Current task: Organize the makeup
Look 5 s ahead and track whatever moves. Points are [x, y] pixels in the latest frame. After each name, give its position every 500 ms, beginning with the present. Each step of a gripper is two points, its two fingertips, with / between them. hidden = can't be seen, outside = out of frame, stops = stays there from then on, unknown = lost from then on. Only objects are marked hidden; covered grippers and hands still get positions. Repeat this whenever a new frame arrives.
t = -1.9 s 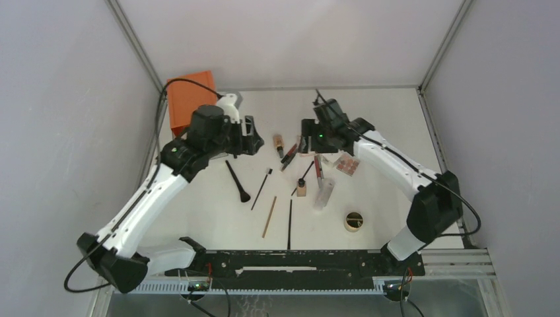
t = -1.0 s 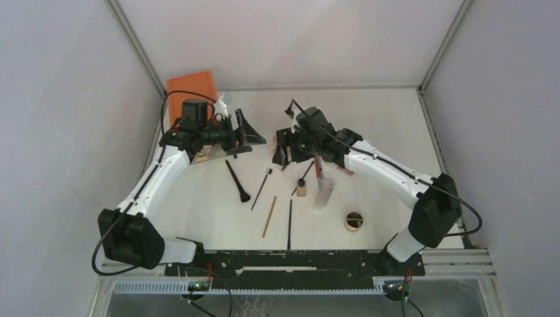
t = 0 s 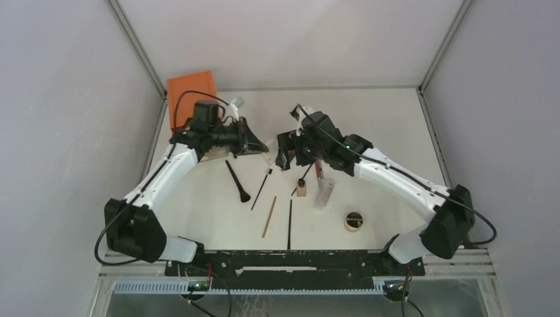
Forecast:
small clear square compact: [270, 152] [229, 142] [204, 138] [194, 140] [195, 136] [190, 143] [187, 146] hidden hidden hidden hidden
robot's left gripper: [266, 149]/[267, 149] [211, 126]/[212, 125] [197, 136]/[197, 135] [192, 140]/[192, 139] [188, 144]/[189, 132] [176, 128]/[180, 116] [200, 121]/[211, 115] [237, 134]/[251, 136] [241, 140]/[255, 142] [243, 140]/[257, 143] [247, 141]/[261, 143]
robot's right gripper: [278, 161]/[300, 154] [319, 147]/[344, 147] [323, 149]/[347, 150] [334, 152]/[358, 155] [335, 153]/[359, 155] [331, 151]/[353, 154] [322, 154]/[344, 157] [320, 155]/[343, 159] [342, 160]/[364, 169] [337, 161]/[358, 171] [340, 161]/[356, 167]

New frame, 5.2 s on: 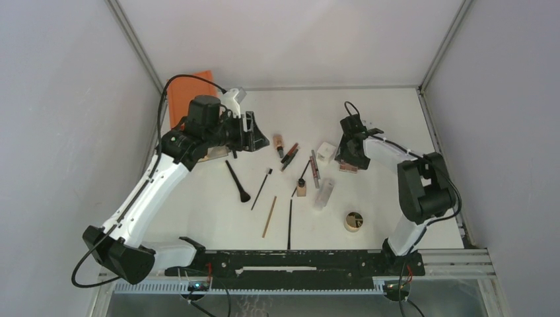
pink eyeshadow palette: [349, 163] [333, 153] [312, 161] [308, 163] [257, 134] [204, 121] [202, 132] [200, 136] [200, 138] [200, 139] [200, 134]
robot's left gripper: [255, 140]/[269, 142] [274, 146]/[287, 143] [286, 152]/[299, 145] [301, 161]/[305, 159] [278, 141]/[279, 141] [193, 122]/[194, 121] [195, 131]/[196, 130] [192, 134]/[196, 123] [177, 122]/[186, 115] [192, 165]/[206, 162] [193, 149]/[204, 145]
robot's right gripper: [342, 162]/[358, 167] [327, 152]/[344, 155] [306, 164]/[320, 160] [303, 167]/[316, 162] [306, 157]/[324, 151] [311, 149]/[330, 144] [311, 151]/[331, 146] [312, 153]/[332, 148] [309, 154]/[328, 149] [305, 156]/[324, 150] [304, 156]/[324, 150]

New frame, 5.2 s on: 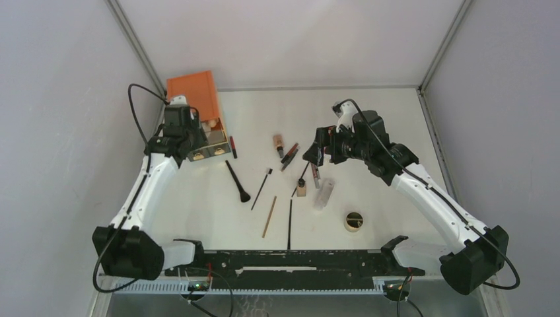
clear upper drawer with gold knob: [200, 135] [197, 123] stops
clear lower drawer with gold knob: [207, 148] [207, 146] [207, 146] [207, 146] [207, 146] [207, 144] [208, 146] [208, 155] stops
red lip gloss with black cap: [233, 147] [234, 147] [238, 145] [241, 145] [243, 144] [245, 143] [247, 143] [249, 142] [249, 142] [248, 142] hidden
robot's left gripper: [192, 142]/[203, 138] [195, 123]/[205, 120] [184, 136]/[199, 131] [190, 154]/[207, 148] [195, 144]/[211, 139] [201, 140]/[210, 137] [206, 156]/[214, 153] [206, 168]/[215, 164] [201, 174]/[221, 167] [200, 157]/[223, 154] [256, 139]/[281, 143]
robot's right gripper: [304, 156]/[323, 151] [305, 158]/[325, 153] [304, 159]/[324, 153] [304, 158]/[324, 153] [306, 159]/[327, 154] [307, 160]/[327, 155] [307, 162]/[327, 157] [307, 161]/[328, 157] [314, 154]/[337, 155] [327, 149]/[350, 156] [336, 147]/[358, 155]

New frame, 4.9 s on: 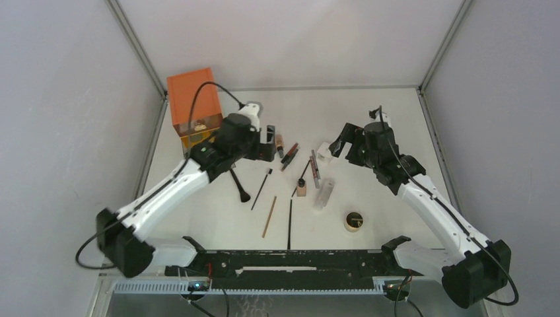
beige cream tube with dark cap: [278, 145] [278, 145] [278, 145] [275, 140] [250, 136] [206, 154] [198, 152] hidden hidden [196, 158] [196, 158]
robot's left gripper: [250, 143]/[274, 147] [274, 129]/[294, 130] [269, 143]/[283, 143] [275, 142]/[282, 142] [247, 120]/[255, 120] [199, 151]/[208, 149] [188, 147]/[206, 143] [228, 131]/[246, 132] [296, 129]/[317, 138] [309, 143]/[328, 152] [317, 152]/[333, 159]
robot's right gripper: [332, 146]/[354, 154] [348, 151]/[370, 161] [347, 155]/[369, 164] [346, 156]/[368, 165] [343, 156]/[364, 165] [338, 154]/[359, 163] [340, 154]/[361, 163] [343, 157]/[363, 168] [361, 156]/[381, 170] [362, 160]/[382, 173] [361, 161]/[381, 174]

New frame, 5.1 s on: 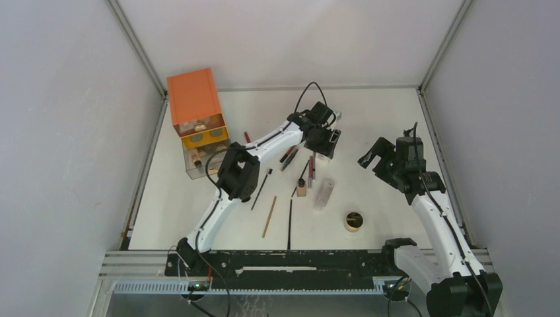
small white box: [325, 151] [327, 138] [262, 136] [220, 145] [209, 152] [209, 155] hidden [207, 144] hidden hidden [205, 141]
robot's left gripper: [320, 152]/[332, 157] [321, 136]/[333, 142] [227, 140]/[242, 141] [202, 146]/[217, 144] [199, 146]/[217, 142] [202, 142]/[214, 139] [218, 157]/[219, 157] [206, 155]/[206, 155] [211, 144]/[213, 143] [264, 157]/[282, 163] [284, 187]/[306, 194]
robot's right gripper: [361, 161]/[381, 174] [359, 161]/[379, 175] [355, 160]/[374, 173] [352, 160]/[371, 173] [351, 160]/[370, 173] [350, 160]/[369, 173] stops

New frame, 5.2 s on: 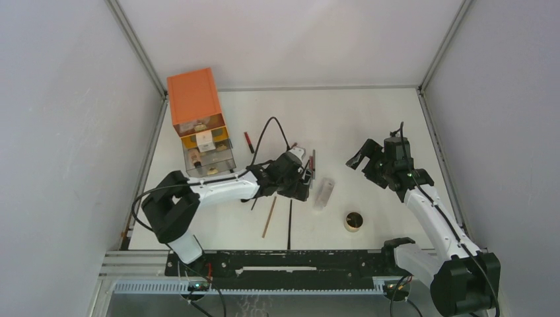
foundation bottle with black cap: hidden [301, 187] hidden hidden hidden hidden [219, 156] [219, 156] [219, 156] [224, 154] [228, 152]
robot's left gripper: [286, 188]/[308, 194] [304, 182]/[309, 184] [269, 145]/[277, 147] [199, 135]/[207, 134] [217, 143]/[225, 143] [210, 140]/[232, 146] [204, 121]/[231, 128] [219, 149]/[233, 150] [217, 153]/[223, 152] [214, 149]/[224, 148] [227, 122]/[246, 123]
robot's right gripper: [348, 163]/[367, 176] [347, 164]/[366, 176] [347, 165]/[366, 177] [345, 165]/[364, 177] [344, 165]/[363, 177] [344, 164]/[363, 176] [343, 166]/[363, 178] [341, 179]/[362, 189] [325, 188]/[345, 198] [313, 187]/[327, 193] [313, 182]/[322, 186]

